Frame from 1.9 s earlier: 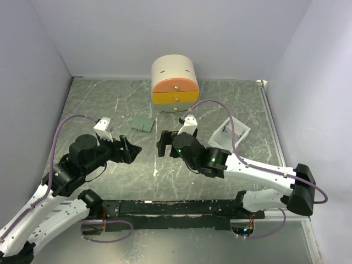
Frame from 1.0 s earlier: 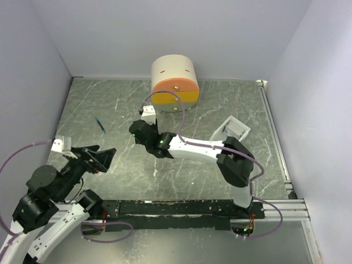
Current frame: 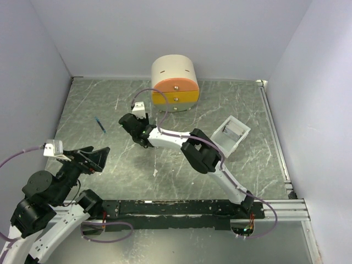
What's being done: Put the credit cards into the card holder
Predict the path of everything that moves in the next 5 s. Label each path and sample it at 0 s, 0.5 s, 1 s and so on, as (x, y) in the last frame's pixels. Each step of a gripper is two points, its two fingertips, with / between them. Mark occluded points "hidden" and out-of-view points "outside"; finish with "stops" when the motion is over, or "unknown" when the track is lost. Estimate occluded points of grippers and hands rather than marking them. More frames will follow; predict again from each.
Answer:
green card holder: hidden hidden hidden hidden (158, 150) (158, 154) (157, 159) (155, 166) (149, 161) (139, 149) (137, 148)
robot's left gripper: (93, 146)/(108, 146) (93, 146)/(108, 146) (93, 146)/(108, 146) (96, 146)/(112, 144) (117, 152)/(133, 148) (136, 156)/(146, 155) (146, 156)/(153, 157) (150, 161)/(153, 162) (150, 159)/(150, 159) (135, 144)/(135, 144) (135, 145)/(135, 145)
robot's right gripper: (137, 126)/(144, 125) (138, 125)/(145, 125) (140, 126)/(143, 126) (149, 143)/(151, 142) (160, 150)/(161, 150) (162, 156)/(163, 156) (159, 163)/(159, 162) (159, 168)/(159, 167) (158, 159)/(161, 152) (150, 144)/(156, 144) (140, 152)/(146, 153)

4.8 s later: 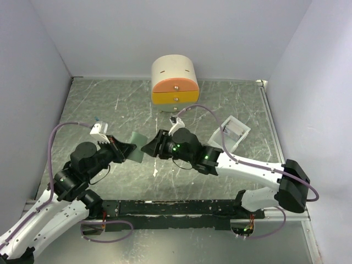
green card holder: (137, 147) (137, 149) (136, 151) (137, 151) (137, 152) (144, 162) (152, 171) (156, 172) (159, 172) (163, 172) (164, 172)
robot's left gripper: (135, 144)/(135, 144) (135, 147)/(135, 147) (136, 148)/(136, 148) (135, 149)/(135, 149) (135, 150)/(135, 150) (142, 159)/(142, 159) (143, 168)/(148, 167) (139, 163)/(151, 160) (138, 167)/(149, 164) (140, 171)/(149, 169) (144, 171)/(148, 170)
robot's right gripper: (142, 149)/(148, 149) (138, 153)/(143, 154) (136, 152)/(142, 153) (141, 152)/(142, 152) (143, 153)/(143, 153) (158, 163)/(159, 163) (163, 167)/(164, 167) (157, 162)/(158, 162) (163, 163)/(163, 163) (184, 169)/(185, 169) (187, 171)/(188, 171)

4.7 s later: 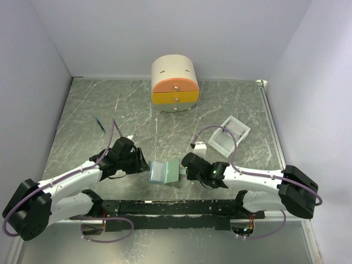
robot's left gripper: (142, 170)/(150, 169) (147, 170)/(152, 168) (150, 168)/(159, 166) (151, 168)/(160, 165) (150, 169)/(159, 166) (152, 169)/(160, 166) (158, 168)/(165, 165) (164, 169)/(171, 166) (169, 169)/(176, 166) (171, 166)/(178, 163) (166, 160)/(175, 157)
robot's right gripper: (187, 171)/(188, 171) (187, 171)/(188, 171) (187, 171)/(188, 171) (187, 171)/(188, 171) (187, 171)/(187, 171) (187, 172)/(187, 172) (184, 170)/(190, 170) (180, 164)/(185, 163) (172, 168)/(175, 167) (166, 177)/(169, 176) (173, 176)/(177, 175)

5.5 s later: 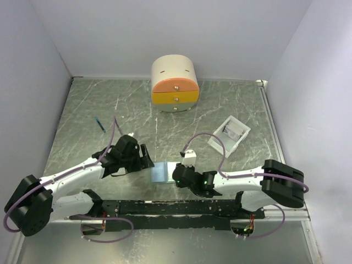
robot's left gripper: (140, 168)/(153, 165) (146, 173)/(157, 168) (152, 172)/(159, 168) (153, 173)/(156, 172) (155, 170)/(155, 170) (154, 171)/(154, 171) (153, 171)/(153, 171) (152, 172)/(152, 172) (151, 173)/(151, 173) stops
robot's right gripper: (175, 177)/(178, 176) (174, 176)/(177, 176) (174, 176)/(176, 176) (172, 176)/(175, 176) (173, 175)/(176, 174) (166, 171)/(172, 169) (168, 137)/(175, 133) (195, 116)/(205, 111) (215, 117)/(224, 111) (225, 126)/(232, 122) (231, 135)/(236, 131)

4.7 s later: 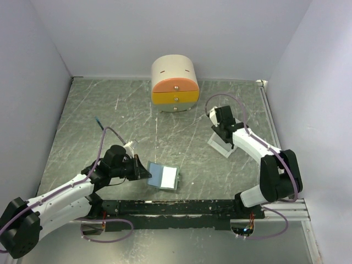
robot's right gripper: (229, 136)/(234, 131) (231, 132)/(236, 127) (231, 132)/(236, 127) (231, 133)/(236, 128) (233, 133)/(237, 129) (234, 130)/(237, 127) (235, 130)/(236, 129) (235, 128)/(236, 127) (233, 129)/(233, 129) (224, 124)/(224, 124) (214, 120)/(214, 120)

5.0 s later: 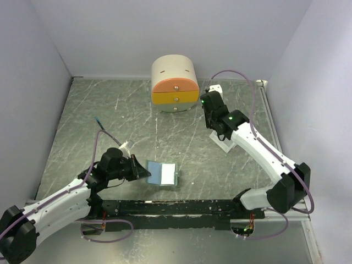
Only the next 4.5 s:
silver credit card: hidden (191, 143) (176, 158) (167, 169) (168, 173) (169, 174) (169, 174) (168, 174) stops
robot's left gripper: (150, 174)/(150, 174) (150, 173)/(150, 173) (150, 175)/(150, 175) (149, 175)/(150, 175) (146, 176)/(149, 175) (145, 175)/(147, 174) (145, 175)/(147, 174) (144, 177)/(144, 177) stops
robot's right gripper: (213, 120)/(213, 120) (197, 139)/(197, 140) (179, 161)/(179, 161) (169, 169)/(170, 169) (172, 173)/(172, 173) (172, 173)/(172, 174) (172, 174)/(173, 174) (172, 174)/(172, 174) (170, 173)/(170, 173) (168, 173)/(168, 173)

